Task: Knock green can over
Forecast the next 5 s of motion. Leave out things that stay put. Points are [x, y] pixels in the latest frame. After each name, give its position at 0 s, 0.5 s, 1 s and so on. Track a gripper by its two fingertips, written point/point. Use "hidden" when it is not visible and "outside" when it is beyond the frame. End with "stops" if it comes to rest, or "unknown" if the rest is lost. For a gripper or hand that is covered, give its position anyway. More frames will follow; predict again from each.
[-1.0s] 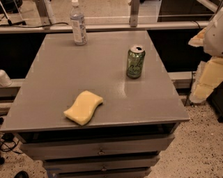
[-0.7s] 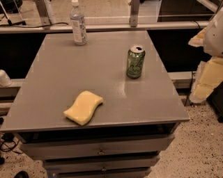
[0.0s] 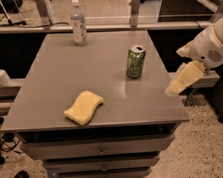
green soda can: [136, 62] [136, 62] [136, 62] [136, 62] [135, 62] [130, 66] [117, 77] [111, 79] [105, 80] stops
robot gripper: [168, 93]/[177, 52] [152, 82]/[168, 54] [139, 73]/[157, 50] [126, 66]/[146, 47] [119, 62]/[139, 44] [114, 60]/[134, 44] [112, 61]/[129, 47] [106, 67]/[124, 50] [100, 73]/[118, 52] [92, 75]/[111, 49] [89, 79]/[106, 49]

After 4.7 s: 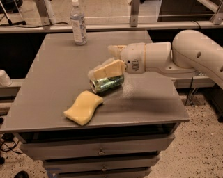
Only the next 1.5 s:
robot gripper: [90, 75]/[108, 48] [89, 81]/[104, 49] [102, 80]/[115, 49] [122, 76]/[132, 47]

